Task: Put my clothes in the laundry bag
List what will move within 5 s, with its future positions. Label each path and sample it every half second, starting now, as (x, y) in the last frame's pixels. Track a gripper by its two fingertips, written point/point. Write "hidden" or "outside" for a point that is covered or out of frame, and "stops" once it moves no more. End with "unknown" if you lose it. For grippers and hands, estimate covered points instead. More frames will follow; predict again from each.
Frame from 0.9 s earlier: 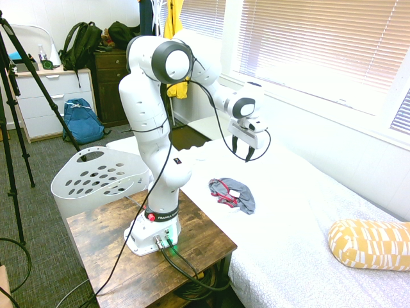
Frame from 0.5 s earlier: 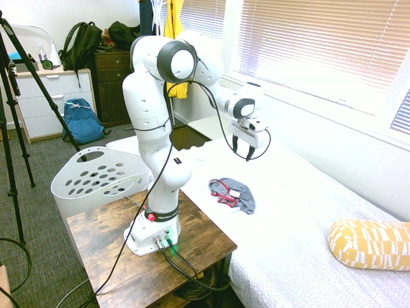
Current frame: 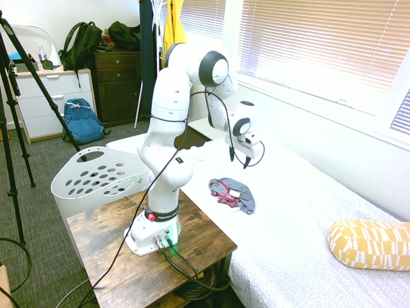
gray garment with red trim: (233, 195) (233, 195) (233, 195) (233, 195) (233, 196) (234, 195) (234, 193) (231, 179) (205, 151) (168, 127) (129, 133)
gripper: (245, 167)/(234, 160) (235, 184)/(225, 177) (232, 201)/(222, 194) (232, 202)/(222, 195) (231, 200)/(225, 196) (231, 200)/(229, 199) (237, 190)/(236, 190) (234, 161)/(233, 161) (217, 112)/(216, 111) (175, 82)/(175, 82) (122, 77)/(121, 77)

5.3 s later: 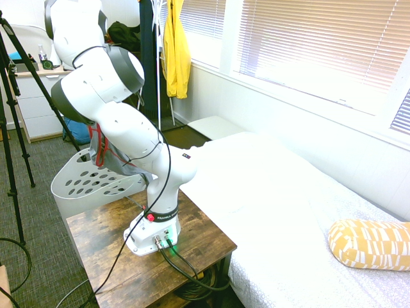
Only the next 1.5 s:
gray garment with red trim: (110, 149) (103, 160) (98, 169) hidden
gripper: (96, 95)/(95, 95) (85, 133)/(84, 133) (82, 136)/(79, 135) (91, 134)/(80, 132)

